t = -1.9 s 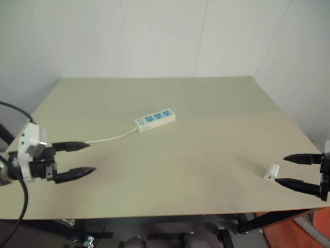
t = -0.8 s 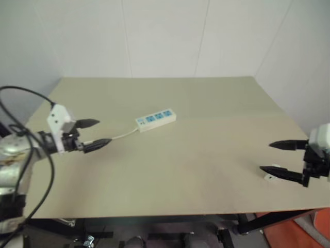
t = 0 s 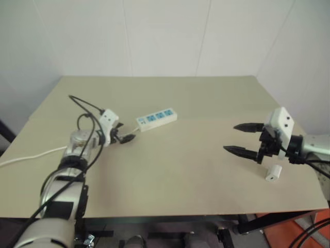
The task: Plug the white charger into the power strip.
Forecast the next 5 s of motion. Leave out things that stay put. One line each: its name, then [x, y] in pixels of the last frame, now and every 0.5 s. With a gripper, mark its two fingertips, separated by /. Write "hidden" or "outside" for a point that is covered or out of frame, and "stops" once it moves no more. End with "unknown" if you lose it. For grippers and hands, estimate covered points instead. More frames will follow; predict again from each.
white power strip with blue sockets: [156, 120] [156, 120] [159, 124] [169, 133] [176, 149] [177, 152] [177, 152] [177, 152] [177, 153] [178, 154] [179, 160]
left gripper: [124, 124]/[136, 135] [129, 129]/[139, 137] [137, 137]/[143, 142] [147, 148]/[150, 151] [144, 160]/[146, 166] [143, 147]/[145, 163] [162, 143]/[166, 161] [166, 144]/[171, 161] [165, 146]/[171, 162] [164, 147]/[170, 162] [166, 151]/[170, 168]
right gripper: [233, 127]/[223, 147] [234, 130]/[224, 150] [236, 130]/[226, 150] [238, 130]/[227, 150] [239, 132]/[228, 153] [240, 134]/[229, 154] [242, 133]/[231, 154] [243, 133]/[231, 154] [245, 133]/[233, 154] [245, 132]/[233, 152] [260, 133]/[251, 156]

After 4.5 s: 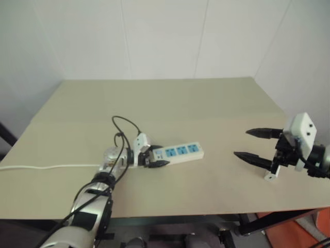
white power strip with blue sockets: [178, 154] [179, 160] [181, 166] [181, 170] stops
left gripper: [164, 147]/[170, 162] [166, 151]/[170, 168] [167, 156]/[170, 173] [168, 158]/[170, 177] [168, 159]/[170, 177] [168, 160]/[170, 178] [167, 160]/[169, 178] stops
right gripper: [245, 132]/[233, 152] [260, 133]/[251, 156] [274, 135]/[268, 159] [282, 141]/[284, 167] [275, 154]/[287, 175] [268, 166]/[290, 182] [259, 169]/[283, 184] [255, 172]/[279, 184] [254, 172]/[278, 184] [261, 175]/[273, 180] [259, 171]/[270, 176]

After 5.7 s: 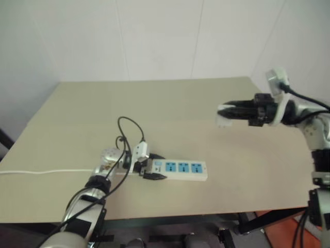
white charger: [225, 116] [190, 136] [174, 152] [169, 156] [169, 158] [170, 158] [170, 159] [170, 159] [169, 160] [168, 161] [165, 162]
right gripper: [223, 104]/[217, 112] [188, 125]/[183, 133] [172, 143]/[167, 151] [166, 147]/[161, 155] [167, 149]/[162, 157] [168, 149]/[162, 158] [168, 150]/[163, 159] [168, 151]/[163, 160] [166, 152]/[162, 161] [165, 153]/[162, 162] [162, 154]/[159, 163]

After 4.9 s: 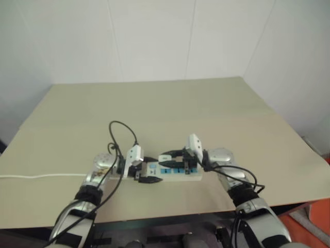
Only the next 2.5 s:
left gripper: [159, 161]/[163, 180] [161, 161]/[164, 180] [160, 161]/[163, 180] [160, 160]/[162, 180] [161, 159]/[161, 179] [158, 155]/[157, 176]
right gripper: [162, 153]/[158, 163] [164, 154]/[160, 164] [163, 154]/[160, 163] [168, 152]/[165, 166] [172, 150]/[170, 169] [178, 148]/[176, 168]

